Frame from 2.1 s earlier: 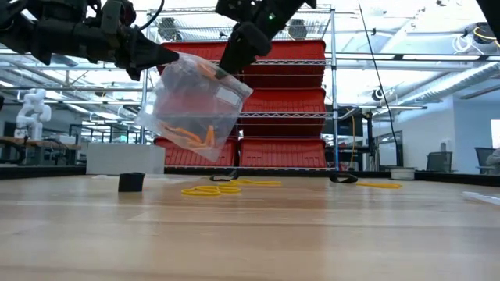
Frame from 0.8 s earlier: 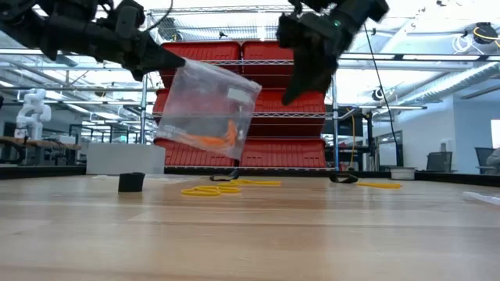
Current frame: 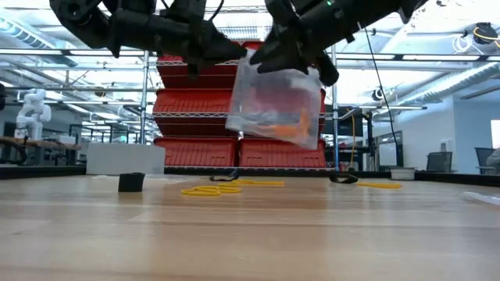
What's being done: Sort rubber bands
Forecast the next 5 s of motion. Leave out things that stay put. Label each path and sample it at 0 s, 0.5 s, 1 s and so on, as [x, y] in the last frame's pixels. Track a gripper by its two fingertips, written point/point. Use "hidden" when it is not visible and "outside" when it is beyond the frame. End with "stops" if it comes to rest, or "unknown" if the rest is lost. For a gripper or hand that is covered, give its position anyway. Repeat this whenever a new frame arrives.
clear zip bag with orange rubber bands: [275, 101] [282, 94] [282, 88] [283, 82] [279, 70] [275, 58] [276, 34] [282, 12] [286, 4] [288, 2] [300, 2]
orange rubber band: [293, 127] [295, 121] [298, 110] [301, 99] [292, 91] [283, 84] [279, 53] [283, 19] [287, 7] [284, 2] hidden
robot's left gripper: [247, 52]/[247, 52] [256, 46]/[257, 46] [263, 37]/[263, 37] [263, 35]/[263, 34] [262, 22]/[262, 17] [248, 33]/[246, 19] [252, 51]/[241, 34] [280, 22]/[265, 2] [281, 16]/outside [287, 0]/outside outside
robot's right gripper: [251, 63]/[258, 69] [247, 58]/[265, 69] [244, 54]/[260, 63] [262, 52]/[262, 52] [256, 47]/[256, 47] [255, 31]/[255, 31] outside outside outside outside outside

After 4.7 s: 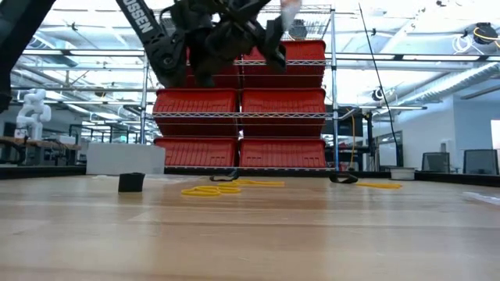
clear zip bag with orange rubber bands: [291, 2] [306, 2] [296, 45] [299, 62] [290, 72] [282, 82] [274, 104] [272, 130] stops
orange rubber band: hidden hidden [297, 79] [302, 99] [293, 110] [283, 124] [265, 138] [249, 151] [250, 157] stops
robot's left gripper: [303, 4]/outside outside [284, 43]/[283, 43] [273, 50]/[272, 50] [258, 58]/[257, 58] [259, 65]/[259, 65] [264, 88]/[264, 88] [243, 101]/[243, 101] stops
robot's right gripper: outside outside outside [298, 42]/[296, 53] [296, 74]/[298, 82] [314, 70]/[317, 77] [317, 57]/[319, 65] [301, 74]/[301, 82] [259, 66]/[260, 67] [242, 83]/[246, 84] [248, 92]/[248, 92]

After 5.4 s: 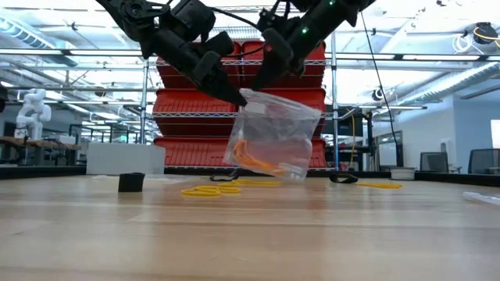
clear zip bag with orange rubber bands: [272, 133] [277, 133] [277, 133] [277, 132] [277, 132] [275, 132] [273, 133] [272, 133] [267, 146] [264, 158] [267, 166]
orange rubber band: [248, 157] [251, 157] [251, 156] [250, 155] [250, 154] [249, 154] [248, 155] [248, 155] [252, 165] [256, 172] [258, 174]
robot's left gripper: [244, 103]/[244, 103] [244, 103]/[244, 103] [245, 102]/[245, 102] [245, 102]/[245, 102] [247, 100]/[247, 100] [245, 101]/[245, 101] [243, 103]/[243, 103] [243, 104]/[243, 104] [237, 114]/[238, 114] [239, 123]/[244, 125] [215, 125]/[217, 125]
robot's right gripper: [251, 87]/[254, 88] [251, 86]/[254, 90] [246, 83]/[248, 88] [247, 86]/[248, 89] [248, 87]/[249, 90] [258, 92]/[258, 93] [289, 103]/[289, 103] [310, 113]/[310, 113] [315, 117]/[316, 117] [297, 119]/[301, 119] [289, 158]/[289, 158]

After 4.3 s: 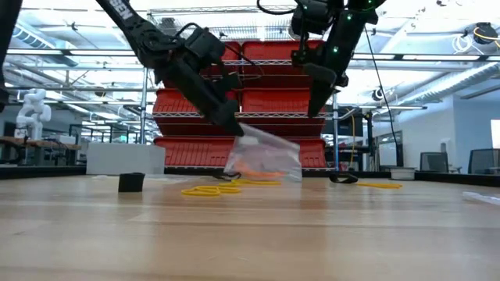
clear zip bag with orange rubber bands: [263, 155] [266, 163] [269, 171] [271, 174] stops
empty clear zip bag: [486, 198] [486, 198] [486, 198] [486, 198] [485, 199] [484, 201] [483, 202] [457, 198] [439, 194] [421, 191] [408, 190]
robot's left gripper: [240, 132]/[242, 133] [222, 116]/[226, 117] [216, 130]/[216, 130] [218, 133]/[218, 133] [229, 122]/[229, 122] [231, 120]/[231, 120] stops
robot's right gripper: [309, 116]/[313, 115] [286, 138]/[287, 138] [295, 171]/[295, 171] [300, 130]/[300, 130] [405, 123]/[405, 123] outside [469, 204]/[469, 204] [408, 168]/[408, 168] [441, 196]/[441, 196] [383, 148]/[383, 148] [353, 167]/[355, 167]

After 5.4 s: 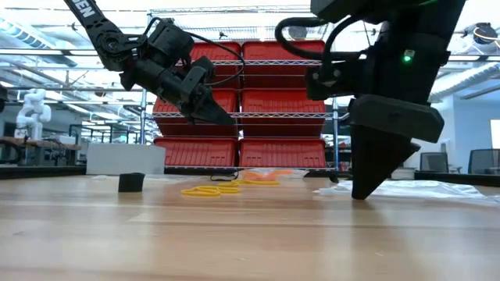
empty clear zip bag: [408, 190] [369, 161] [319, 117] [304, 110] [295, 108] [293, 108] [295, 109] [294, 112] [291, 115] [288, 116] [285, 118]
robot's left gripper: [233, 123]/[233, 123] [238, 112]/[237, 112] [259, 45]/[257, 43] [265, 51]/[259, 42] [267, 59]/[264, 53] [267, 54]/[266, 53] [267, 57]/[267, 57] [268, 60]/[268, 60] [265, 65]/[265, 65] [265, 66]/[265, 66] [264, 69]/[264, 69]
robot's right gripper: [356, 199]/[357, 193] [351, 138]/[351, 138] [305, 55]/[305, 55] [298, 61]/[298, 61] [291, 56]/[291, 56] [290, 58]/[290, 58] [275, 40]/[278, 46] [272, 57]/[273, 60] [290, 69]/[290, 70] [330, 87]/[330, 87] [351, 86]/[352, 90]

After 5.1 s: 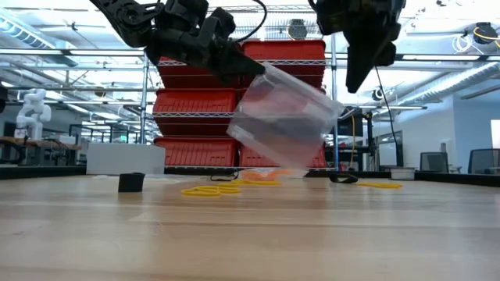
empty clear zip bag: [284, 119] [283, 121] [282, 121] [274, 124] [268, 124] [258, 124] [256, 128] [261, 134] stops
robot's left gripper: [263, 71]/[263, 71] [261, 74]/[261, 74] [261, 74]/[261, 74] [261, 76]/[261, 76] [264, 75]/[264, 75] [259, 85]/[259, 85] [256, 90]/[256, 90] stops
robot's right gripper: [349, 86]/[351, 91] [303, 70]/[303, 70] [287, 86]/[287, 86] [279, 108]/[279, 108] [265, 103]/[266, 103] [265, 80]/[271, 89] [318, 78]/[323, 85] [366, 162]/[376, 161] [365, 184]/[378, 181] [368, 195]/[373, 193] [339, 158]/[339, 158]

